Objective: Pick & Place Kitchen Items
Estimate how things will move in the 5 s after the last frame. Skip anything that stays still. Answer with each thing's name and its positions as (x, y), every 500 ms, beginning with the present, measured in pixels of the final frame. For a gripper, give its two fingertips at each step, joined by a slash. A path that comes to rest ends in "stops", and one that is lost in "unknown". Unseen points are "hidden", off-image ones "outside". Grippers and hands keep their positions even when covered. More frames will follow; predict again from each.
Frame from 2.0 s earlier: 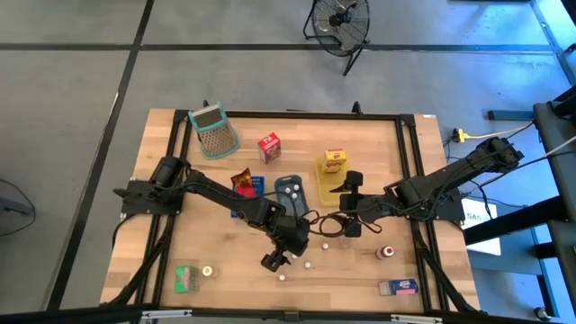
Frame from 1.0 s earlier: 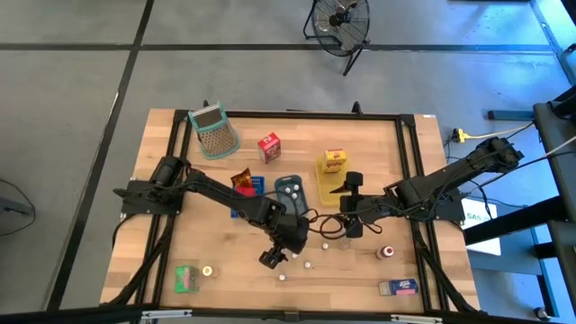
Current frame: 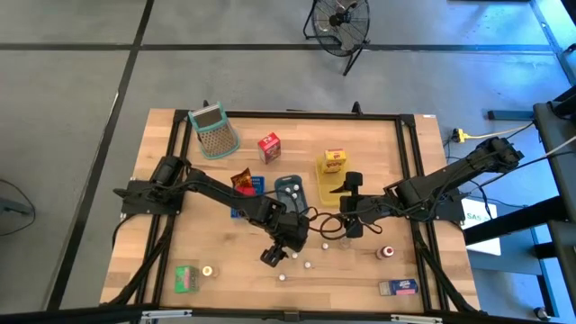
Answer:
robot's left gripper: (297, 244)/(288, 257) (301, 245)/(292, 258) (302, 248)/(293, 260) (302, 248)/(293, 261) (301, 251)/(293, 263) (297, 253)/(291, 263) stops

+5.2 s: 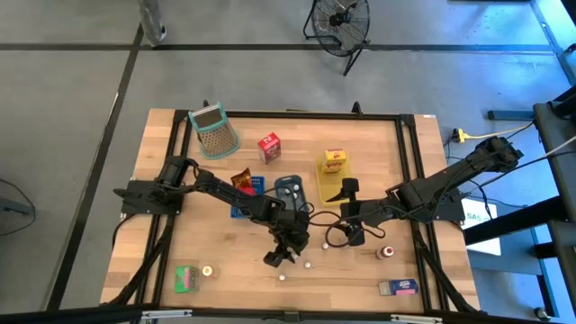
robot's left gripper: (299, 256)/(294, 262) (299, 256)/(294, 262) (300, 254)/(295, 260) (300, 254)/(295, 261) (300, 254)/(295, 261) (298, 256)/(296, 259) (299, 255)/(297, 257) (296, 238)/(295, 241) (296, 193)/(296, 196) (290, 184)/(291, 186) (286, 184)/(287, 186)
robot's right gripper: (329, 224)/(327, 202) (329, 225)/(327, 202) (329, 226)/(327, 204) (329, 226)/(326, 204) (328, 227)/(325, 204) (328, 227)/(325, 204) (330, 231)/(326, 208) (340, 239)/(336, 215) (347, 244)/(342, 221) (352, 246)/(347, 223) (350, 241)/(346, 219)

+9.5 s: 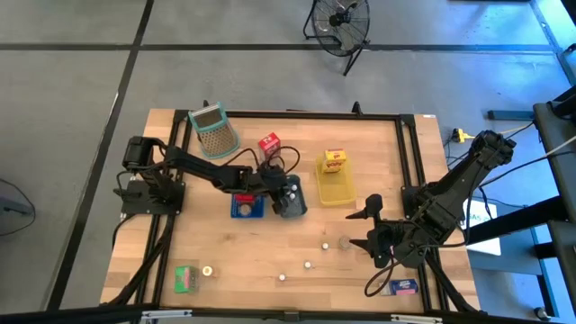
robot's left gripper: (288, 185)/(290, 190) (294, 186)/(296, 191) (303, 190)/(305, 196) stops

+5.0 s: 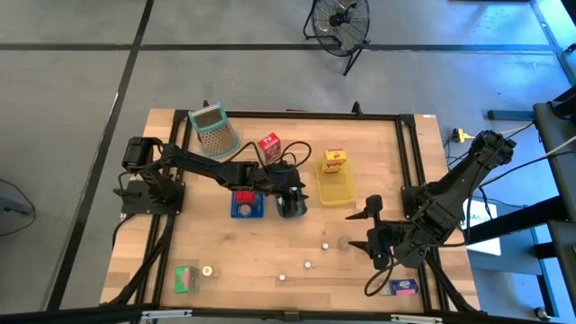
robot's right gripper: (349, 242)/(346, 219) (350, 244)/(346, 220) (351, 246)/(346, 223) (351, 246)/(346, 223) (350, 246)/(346, 223) (349, 243)/(346, 220) (348, 229)/(350, 206) (349, 236)/(349, 212) (348, 238)/(347, 214) (351, 246)/(347, 222) (351, 246)/(347, 222)

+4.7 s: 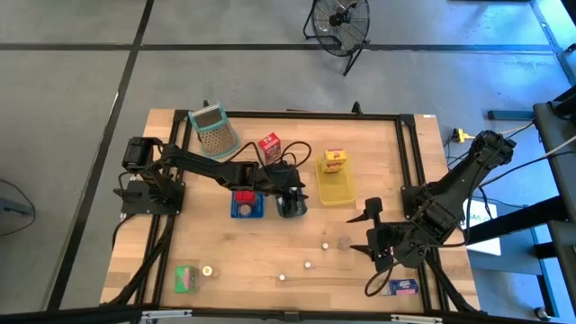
robot's left gripper: (305, 187)/(308, 197) (305, 187)/(308, 197) (305, 187)/(308, 197) (305, 187)/(308, 197) (305, 187)/(308, 197) (305, 187)/(308, 197) (305, 187)/(308, 197) (306, 185)/(309, 195) (311, 190)/(312, 201) (311, 207)/(310, 219) (302, 206)/(302, 218)
robot's right gripper: (351, 246)/(347, 222) (351, 246)/(347, 222) (351, 246)/(347, 222) (351, 246)/(347, 222) (351, 246)/(347, 222) (351, 246)/(347, 222) (350, 247)/(345, 224) (349, 255)/(342, 231) (352, 270)/(342, 246) (351, 269)/(342, 244) (345, 251)/(341, 226)

